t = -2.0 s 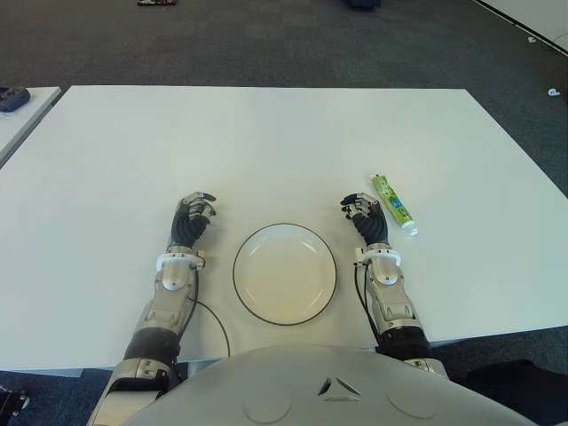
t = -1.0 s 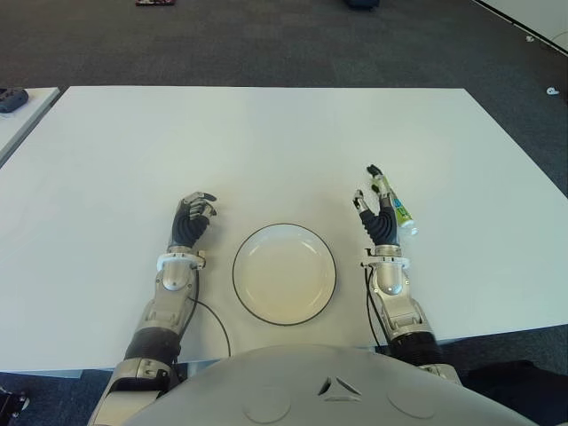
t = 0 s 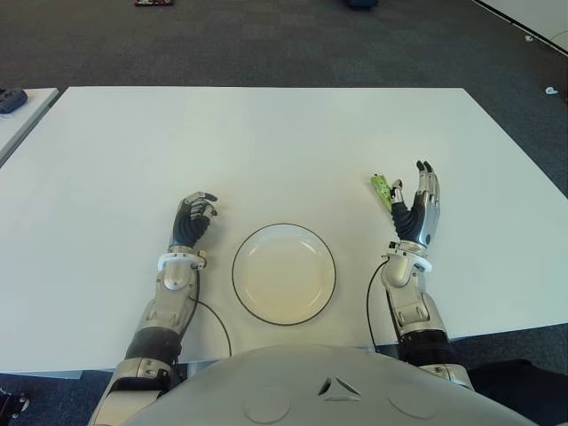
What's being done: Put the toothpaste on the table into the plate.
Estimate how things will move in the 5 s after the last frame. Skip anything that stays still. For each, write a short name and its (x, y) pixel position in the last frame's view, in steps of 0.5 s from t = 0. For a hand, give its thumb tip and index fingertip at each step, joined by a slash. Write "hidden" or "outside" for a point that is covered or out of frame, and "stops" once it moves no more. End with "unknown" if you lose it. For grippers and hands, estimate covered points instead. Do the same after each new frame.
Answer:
green toothpaste tube: (393, 203) (393, 203) (393, 203) (393, 203) (393, 203) (394, 202) (394, 199) (391, 198) (394, 197) (401, 197) (404, 197)
right robot hand: (399, 181)/(419, 161) (407, 186)/(425, 170) (401, 192)/(418, 180) (392, 198)/(410, 189) (386, 201)/(405, 190) (381, 202)/(401, 191) (378, 198)/(398, 188) (377, 195)/(395, 186) (380, 194)/(395, 183) (385, 194)/(397, 182) (388, 194)/(398, 182)

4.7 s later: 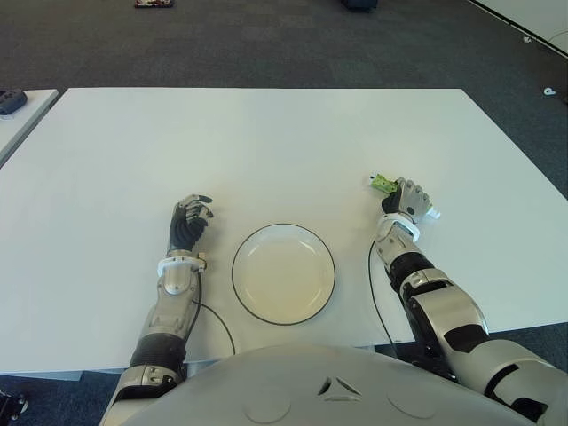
green toothpaste tube: (404, 197) (404, 197) (404, 197) (396, 194) (379, 185) (362, 177) (341, 181) (314, 203) (294, 222) (284, 236) (277, 251)
right robot hand: (388, 194)/(398, 182) (388, 194)/(398, 182) (389, 194)/(398, 182) (382, 191)/(390, 179) (368, 186)/(372, 172) (354, 180)/(354, 166) (336, 187)/(331, 170) (310, 211)/(301, 193) (292, 232)/(280, 212) (287, 245)/(273, 228) (280, 253)/(265, 233)

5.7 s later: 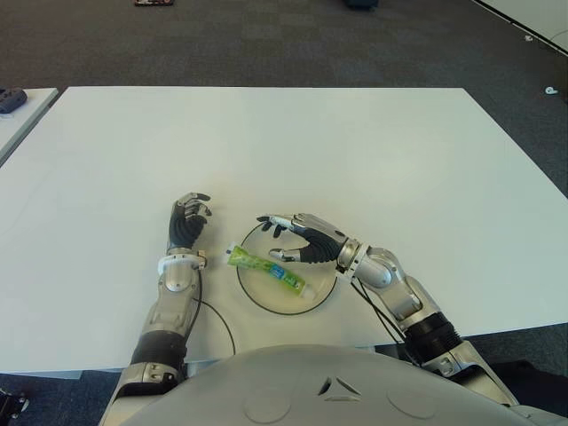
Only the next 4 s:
right robot hand: (269, 253)/(257, 218) (279, 241)/(266, 204) (289, 230)/(276, 190) (311, 213)/(304, 162) (340, 189)/(347, 155) (359, 192)/(367, 169) (360, 198)/(359, 181) (351, 209)/(345, 192) (340, 211)/(333, 202)

